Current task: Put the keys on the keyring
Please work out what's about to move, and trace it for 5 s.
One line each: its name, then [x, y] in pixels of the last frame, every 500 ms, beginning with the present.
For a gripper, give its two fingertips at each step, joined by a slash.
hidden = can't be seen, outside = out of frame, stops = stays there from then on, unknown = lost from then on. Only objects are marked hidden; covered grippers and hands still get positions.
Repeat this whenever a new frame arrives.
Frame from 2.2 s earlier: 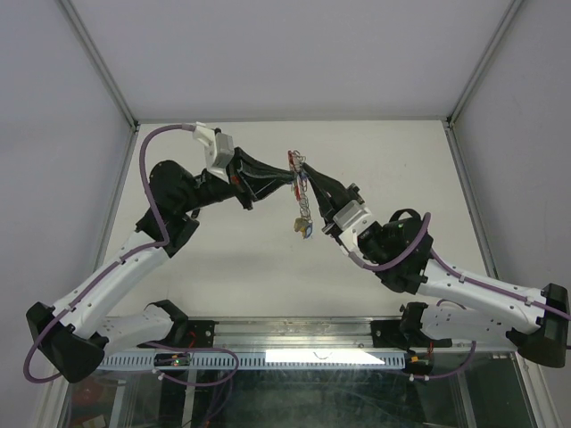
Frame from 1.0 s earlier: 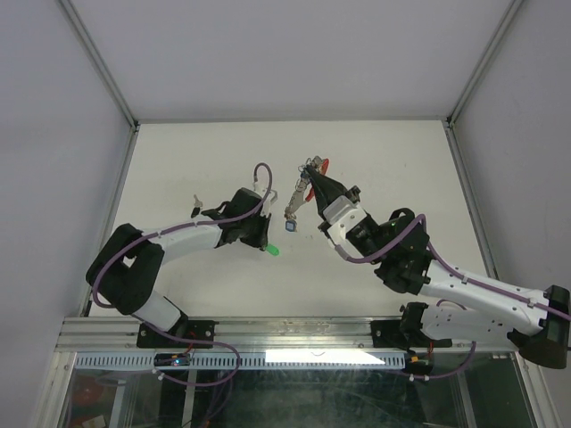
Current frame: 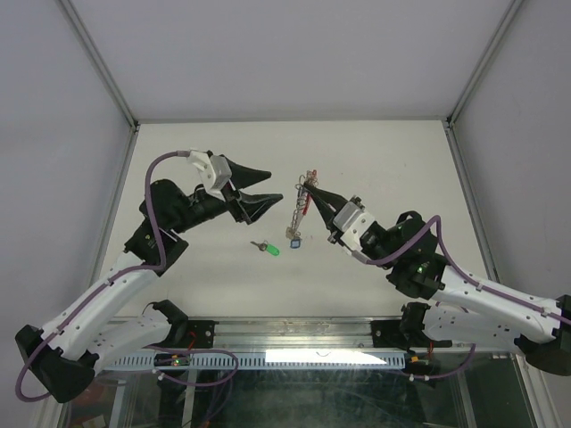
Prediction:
keyring with red handle and keys: [302, 205] [299, 212] [296, 217] [295, 214] [294, 212] [293, 214] [294, 210] [294, 210] [291, 215] stops
robot's left gripper: [272, 175]/[282, 193] [282, 183]/[285, 199] [290, 188]/[292, 204] [292, 190]/[294, 203] [293, 191]/[294, 200] [294, 193]/[294, 194] stops
robot's right gripper: [303, 184]/[303, 184] [298, 191]/[298, 191] [298, 191]/[298, 191] [298, 191]/[298, 191] [296, 192]/[296, 192] [296, 191]/[296, 191] [300, 196]/[304, 188] [313, 190]/[319, 180] [308, 197]/[311, 186] [299, 200]/[302, 185] [294, 200]/[297, 186]

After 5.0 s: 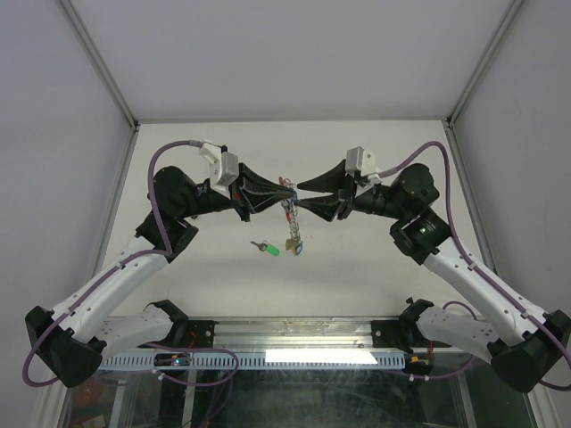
keyring with red handle and keys: [292, 215] [290, 217] [293, 220] [298, 220] [299, 212] [299, 206] [299, 209] [298, 210] [296, 211] [295, 213] [294, 216]
robot's right gripper: [294, 200]/[297, 186] [292, 197]/[293, 197] [294, 196]/[294, 196] [299, 200]/[299, 200] [302, 188]/[302, 188] [303, 184]/[303, 184] [303, 186]/[303, 186] [300, 186]/[300, 186] [298, 189]/[298, 189] [300, 195]/[301, 190] [299, 203]/[300, 195]

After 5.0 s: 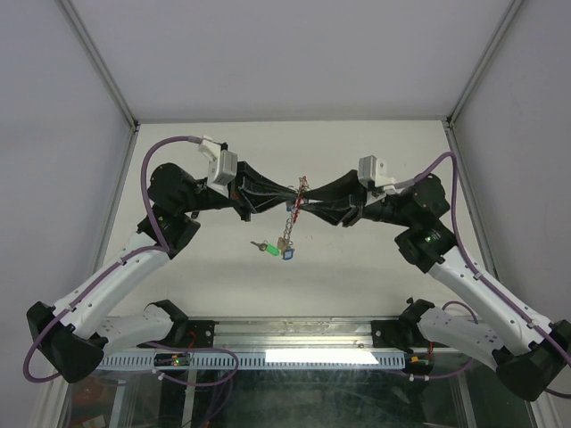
keyring with red handle and keys: [294, 216] [293, 218] [293, 219] [299, 214] [305, 210] [305, 214] [304, 219] [311, 217] [314, 214] [315, 208] [312, 232]
robot's left gripper: [297, 193]/[297, 195] [297, 195]/[297, 196] [297, 196]/[297, 197] [296, 191]/[297, 200] [296, 187]/[297, 199] [294, 186]/[295, 198] [292, 189]/[294, 200] [288, 191]/[291, 201] [281, 197]/[285, 203] [258, 209]/[271, 214] [253, 234]/[269, 234]
robot's right gripper: [299, 203]/[300, 194] [298, 201]/[299, 193] [296, 198]/[296, 197] [298, 194]/[298, 194] [308, 196]/[308, 196] [310, 206]/[310, 206] [310, 205]/[310, 205] [323, 198]/[323, 198] [325, 198]/[325, 198] [319, 192]/[319, 192] [318, 211]/[318, 211]

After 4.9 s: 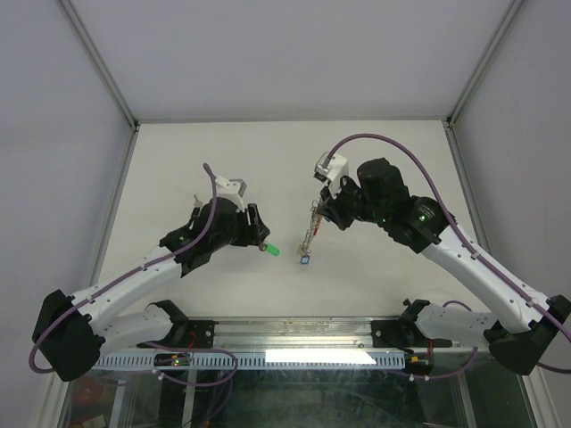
keyring with red handle and keys: [311, 231] [316, 236] [316, 239] [314, 241] [314, 242] [314, 243] [314, 243] [313, 243] [313, 243] [313, 243] [313, 238]
key with green tag: [266, 248] [266, 248] [266, 248] [267, 249] [269, 250] [269, 250] [269, 250] [269, 250] [269, 252] [271, 243] [280, 234]
robot's left gripper: [253, 230]/[268, 230] [251, 241]/[267, 243] [258, 236]/[269, 238] [262, 242]/[270, 243] [264, 242]/[270, 244] [262, 241]/[270, 242] [263, 243]/[269, 244] [265, 244]/[269, 244] [266, 244]/[268, 244] [271, 236]/[271, 236] [277, 226]/[278, 226]
robot's right gripper: [318, 209]/[318, 209] [320, 220]/[320, 220] [321, 223]/[321, 223] [320, 224]/[320, 224] [319, 225]/[319, 225] [319, 225]/[319, 225] [318, 226]/[318, 226] [318, 225]/[318, 225] [318, 226]/[318, 226] [318, 227]/[318, 227] [319, 219]/[319, 219]

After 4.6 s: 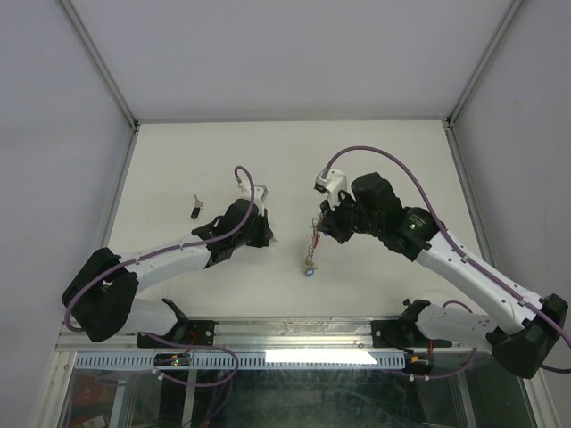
key with green tag: [271, 241] [284, 232] [289, 235] [296, 235] [302, 231] stops
robot's left gripper: [272, 234]/[272, 234] [281, 223]/[282, 223] [290, 228]/[290, 228] [297, 228]/[298, 229] [303, 224]/[303, 225] [302, 221]/[302, 221] stops
robot's right gripper: [319, 227]/[319, 227] [317, 220]/[317, 220] [313, 217]/[313, 217] [308, 223]/[308, 223] stops

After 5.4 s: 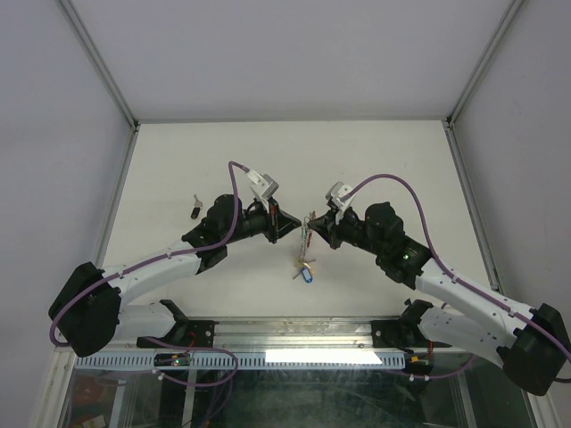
keyring with red handle and keys: [306, 246] [306, 245] [305, 245] [306, 245] [305, 246] [304, 247] [303, 248] [302, 248] [302, 248] [306, 260] [315, 264]
key with green tag: [302, 230] [302, 230] [296, 233] [280, 239] [271, 246] [266, 254] stops
robot's left gripper: [300, 221]/[300, 221] [300, 221]/[300, 221] [299, 220]/[300, 221] [283, 223]/[283, 223] [268, 237]/[277, 240] [292, 224]/[294, 231] [300, 230]/[301, 239] [303, 232]/[304, 240] [304, 234]/[304, 235] [304, 234]/[304, 234] [299, 225]/[300, 228]
robot's right gripper: [308, 223]/[308, 223] [308, 223]/[308, 223] [308, 223]/[308, 223] [308, 223]/[308, 223] [308, 224]/[308, 224] [307, 226]/[307, 226] [304, 229]/[304, 229] [303, 229]/[303, 229] [302, 229]/[302, 229] [307, 236]/[310, 229] [316, 232]/[325, 225]

